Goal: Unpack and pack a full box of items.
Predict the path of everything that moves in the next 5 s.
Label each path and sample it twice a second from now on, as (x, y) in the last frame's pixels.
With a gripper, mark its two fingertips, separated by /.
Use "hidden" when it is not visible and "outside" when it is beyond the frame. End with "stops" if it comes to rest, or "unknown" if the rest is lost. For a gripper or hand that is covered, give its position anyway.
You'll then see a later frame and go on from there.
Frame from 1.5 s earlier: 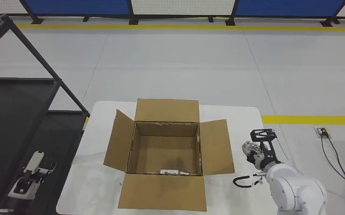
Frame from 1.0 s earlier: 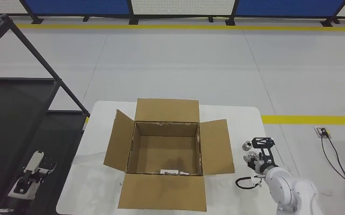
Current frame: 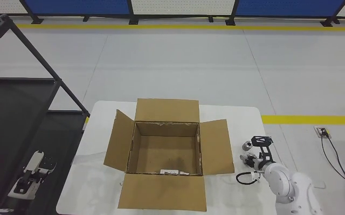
robot's left gripper: (48, 158)/(39, 153) (48, 158)/(39, 153) (48, 158)/(39, 153) (48, 158)/(39, 153) (48, 158)/(39, 153) (53, 152)/(44, 143) (53, 148)/(43, 137) (53, 148)/(43, 137) (54, 151)/(44, 141) (50, 152)/(39, 142) (49, 152)/(37, 142)
robot's right gripper: (239, 157)/(262, 158) (243, 141)/(276, 140) (193, 138)/(219, 114) (160, 150)/(178, 122) (158, 153)/(176, 126) (160, 158)/(171, 128) (164, 169)/(175, 140) (165, 171)/(175, 143) (169, 181)/(174, 152) (172, 184)/(177, 155) (170, 183)/(177, 153)

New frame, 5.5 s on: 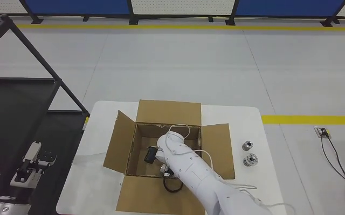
white bottle: (174, 171) hidden hidden hidden hidden hidden (179, 147) (214, 155) (235, 158) (242, 158) (237, 159)
robot's left gripper: (48, 152)/(36, 143) (48, 153)/(36, 144) (50, 153)/(40, 146) (56, 154)/(49, 150) (55, 157)/(50, 156) (58, 159)/(56, 159) (63, 159)/(65, 160) (77, 158)/(86, 160) (85, 156)/(96, 157) (89, 156)/(102, 157) (90, 157)/(103, 158)
robot's right gripper: (168, 180)/(179, 153) (172, 170)/(177, 159) (169, 165)/(172, 157) (164, 159)/(166, 151) (159, 151)/(162, 143) (158, 152)/(161, 144) (154, 146)/(159, 138) (206, 156)/(214, 150) (237, 160)/(244, 157) (232, 156)/(239, 155) (229, 157)/(236, 156)

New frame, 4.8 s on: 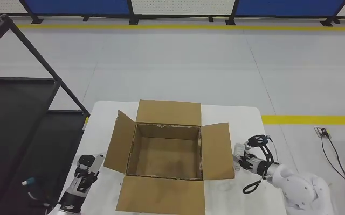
cardboard box: (166, 154) (166, 154) (166, 154) (166, 154) (166, 154) (166, 154) (166, 154) (166, 154) (165, 154) (160, 154) (157, 154)
white bottle: (238, 158) (235, 160) (234, 161) (234, 162) (234, 162) (234, 162) (234, 162) (233, 162) (233, 163) stops
robot's left gripper: (89, 156)/(102, 157) (90, 157)/(104, 158) (90, 157)/(104, 158) (89, 157)/(102, 159) (88, 158)/(102, 160) (87, 159)/(100, 161) (84, 160)/(97, 163) (62, 154)/(68, 156) (57, 153)/(61, 155) (52, 155)/(54, 156) (47, 155)/(48, 157)
robot's right gripper: (231, 156)/(238, 155) (228, 157)/(235, 157) (230, 160)/(238, 159) (231, 160)/(240, 160) (230, 160)/(243, 160) (228, 158)/(242, 159) (230, 157)/(242, 158) (222, 160)/(230, 158) (209, 161)/(214, 156) (195, 157)/(201, 151) (204, 159)/(218, 150)

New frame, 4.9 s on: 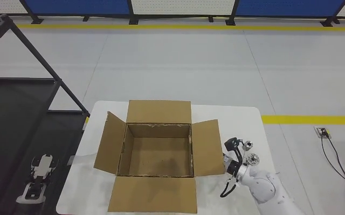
white bottle: (231, 163) (231, 163) (231, 163) (231, 163) (231, 163) (231, 162) (243, 152) (221, 144) (177, 146) (157, 152) hidden
robot's left gripper: (47, 155)/(48, 157) (52, 154)/(55, 155) (54, 154)/(58, 154) (54, 152)/(60, 152) (55, 151)/(62, 151) (53, 151)/(60, 151) (51, 150)/(57, 151) (35, 155)/(35, 154) (17, 168)/(10, 167) (17, 174)/(8, 177) (18, 175)/(9, 180)
robot's right gripper: (199, 157)/(210, 149) (216, 162)/(239, 158) (217, 163)/(241, 157) (219, 166)/(248, 158) (221, 166)/(248, 161) (226, 164)/(236, 163) (236, 153)/(245, 152) (220, 145)/(228, 141) (166, 151)/(173, 144) (155, 151)/(160, 144) (156, 157)/(161, 151)

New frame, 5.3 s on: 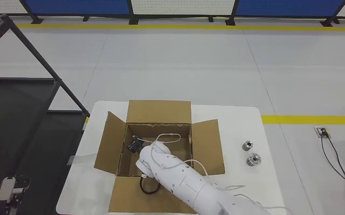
round metal flange with holes: (254, 160) (254, 160) (254, 160) (254, 160) (254, 160) (254, 160) (254, 160) (251, 153) (237, 142) (203, 141) (172, 146)
robot's right gripper: (151, 162)/(161, 150) (145, 157)/(155, 145) (148, 162)/(162, 146) (193, 149)/(229, 131) (240, 139)/(277, 136) (246, 151)/(276, 149) (243, 163)/(270, 158) (247, 156)/(257, 155) (233, 143)/(245, 139) (197, 147)/(209, 140) (162, 152)/(172, 144)

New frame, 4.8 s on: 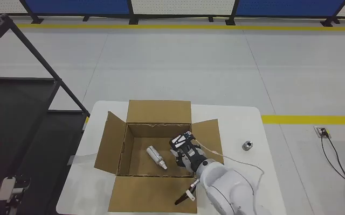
round metal flange with holes: (178, 146) (163, 145) (164, 144) hidden hidden (166, 144) stops
robot's right gripper: (172, 150)/(184, 142) (158, 149)/(168, 142) (159, 148)/(168, 142) (155, 147)/(166, 140) (146, 150)/(169, 135) (155, 153)/(185, 133) (188, 147)/(224, 130) (212, 124)/(248, 120) (235, 129)/(267, 130) (237, 142)/(266, 144) (244, 142)/(252, 143)

